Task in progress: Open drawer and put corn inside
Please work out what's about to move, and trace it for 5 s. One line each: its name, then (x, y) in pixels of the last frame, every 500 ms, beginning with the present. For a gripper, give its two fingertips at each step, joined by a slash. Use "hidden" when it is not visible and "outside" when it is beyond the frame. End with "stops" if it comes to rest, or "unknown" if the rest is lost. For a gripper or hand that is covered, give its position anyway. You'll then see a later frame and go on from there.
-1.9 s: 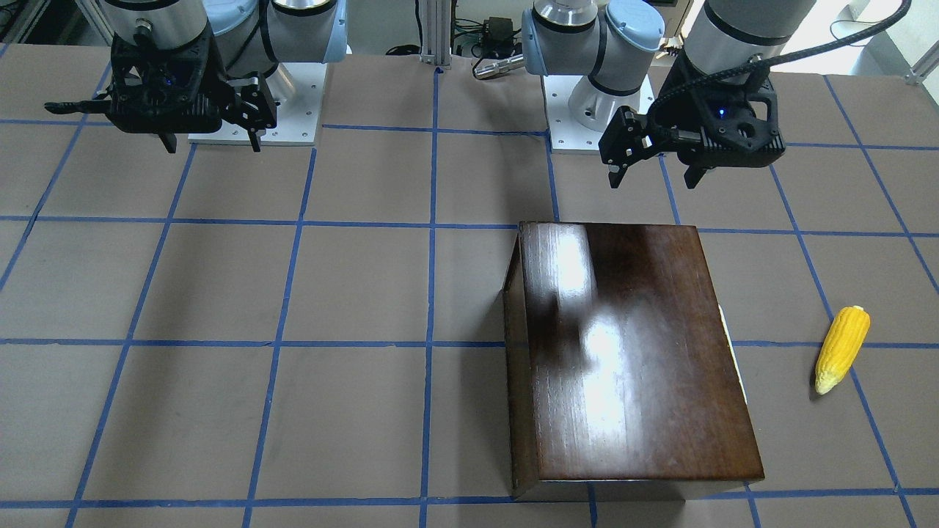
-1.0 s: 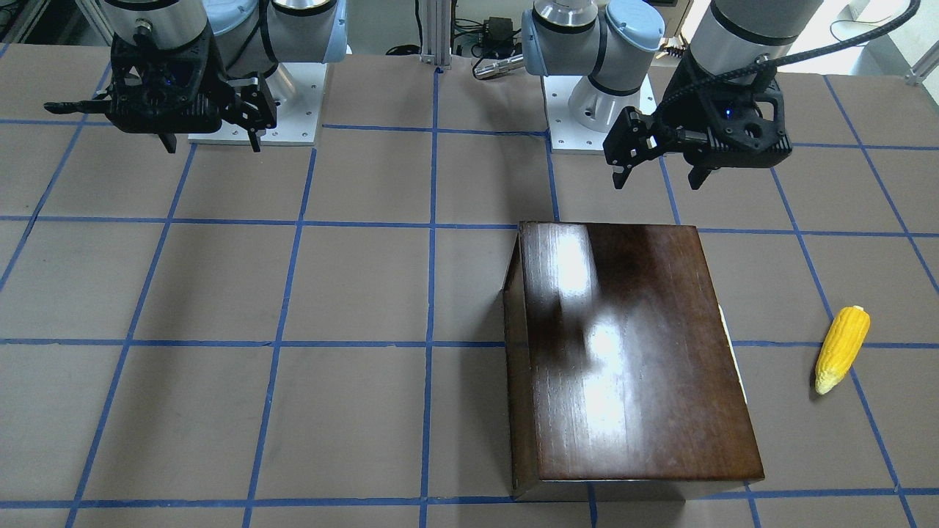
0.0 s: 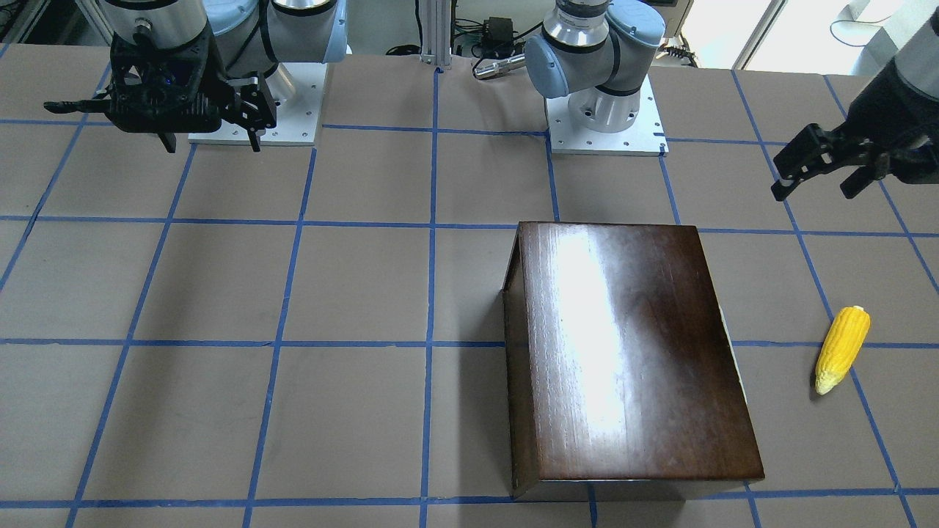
robot's left gripper: (836, 195)/(772, 197) (874, 205)/(814, 205) (857, 277)/(803, 278) (825, 321)/(777, 320) (784, 343)/(740, 334) (770, 347)/(726, 336) (759, 352)/(716, 340) (752, 356)/(711, 345) (752, 359)/(711, 348) (757, 359)/(716, 349) (765, 358)/(724, 349)

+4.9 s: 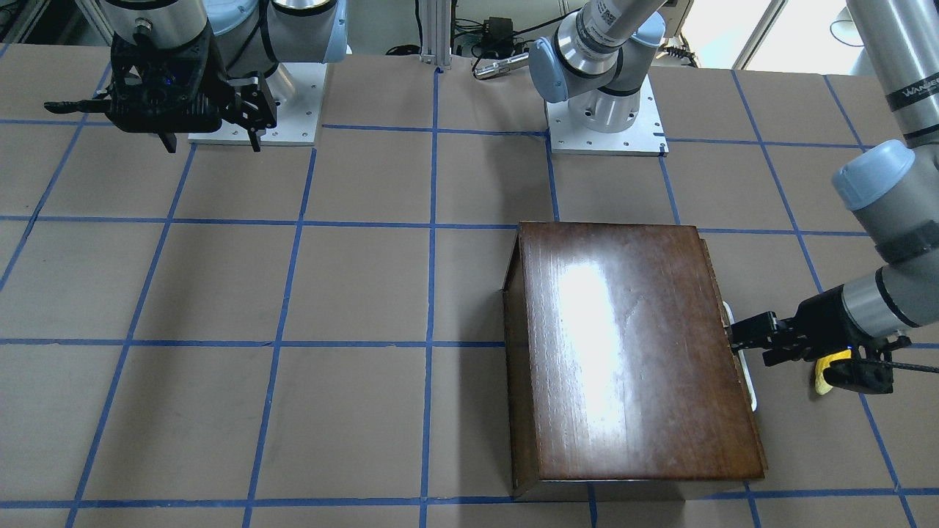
wooden drawer with white handle: (646, 356) (659, 356) (672, 356) (684, 356) (692, 356) (701, 356) (711, 356) (721, 356) (725, 356) stops
robot's left gripper: (761, 359)/(720, 350) (776, 354)/(735, 346) (787, 350)/(745, 343) (799, 348)/(758, 342) (804, 346)/(763, 341) (812, 344)/(772, 340) (819, 342)/(780, 338) (830, 336)/(792, 335) (835, 334)/(798, 333) (846, 331)/(807, 330) (897, 318)/(851, 319)

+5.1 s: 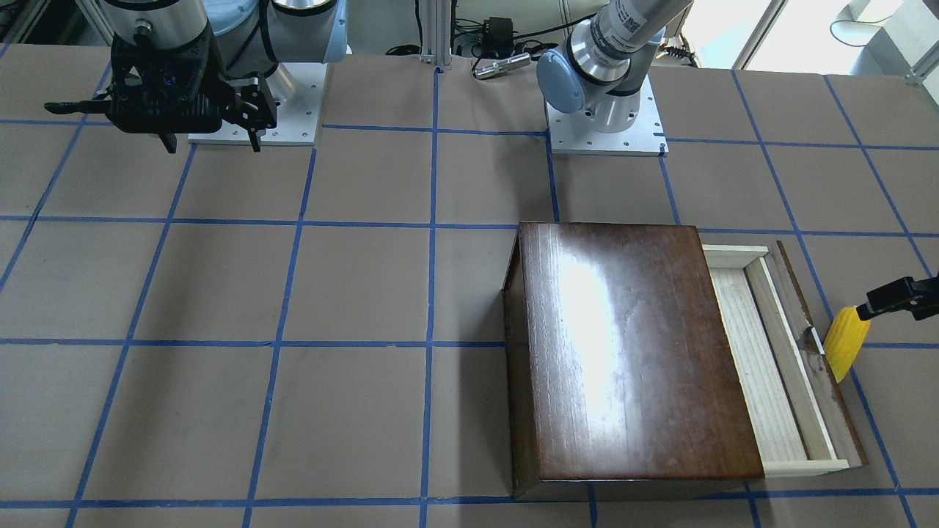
yellow corn cob: (841, 349) (841, 349) (841, 349) (841, 349) (841, 349) (841, 349) (848, 353) (853, 356) (854, 356) (875, 340) (899, 322)
robot's left gripper: (908, 316)/(859, 316) (915, 329)/(861, 325) (898, 336)/(846, 331) (873, 342)/(825, 336) (864, 349)/(817, 343) (858, 352)/(812, 346) (861, 354)/(816, 348) (850, 355)/(828, 352) (851, 355)/(829, 352) (849, 354)/(841, 353) (867, 335)/(864, 334)

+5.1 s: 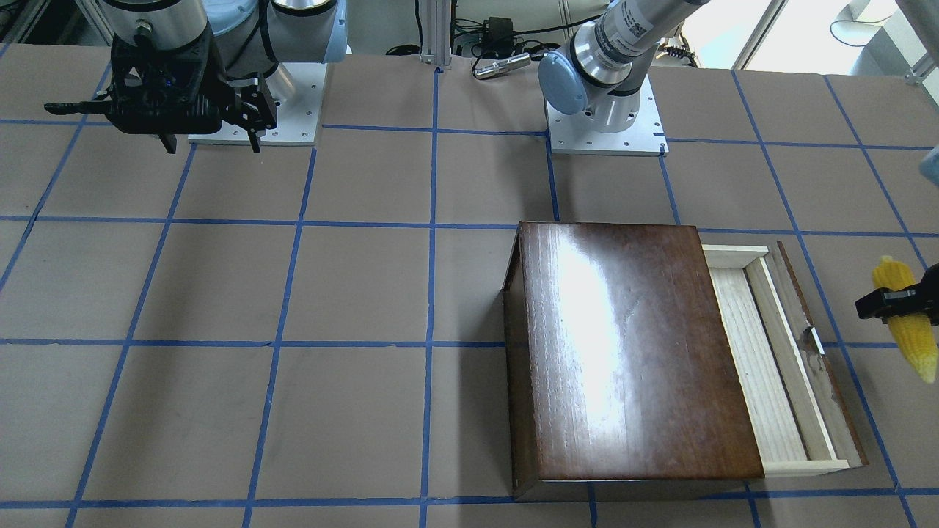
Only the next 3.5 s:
yellow corn cob: (905, 317) (897, 301) (846, 309) (796, 320) (775, 333) (766, 342) (767, 348) (767, 352)
robot's left gripper: (875, 323)/(871, 323) (868, 306)/(865, 305) (809, 317)/(806, 317) (768, 322)/(764, 322) (783, 322)/(750, 320) (803, 317)/(742, 314) (801, 279)/(738, 278) (737, 225)/(667, 224)

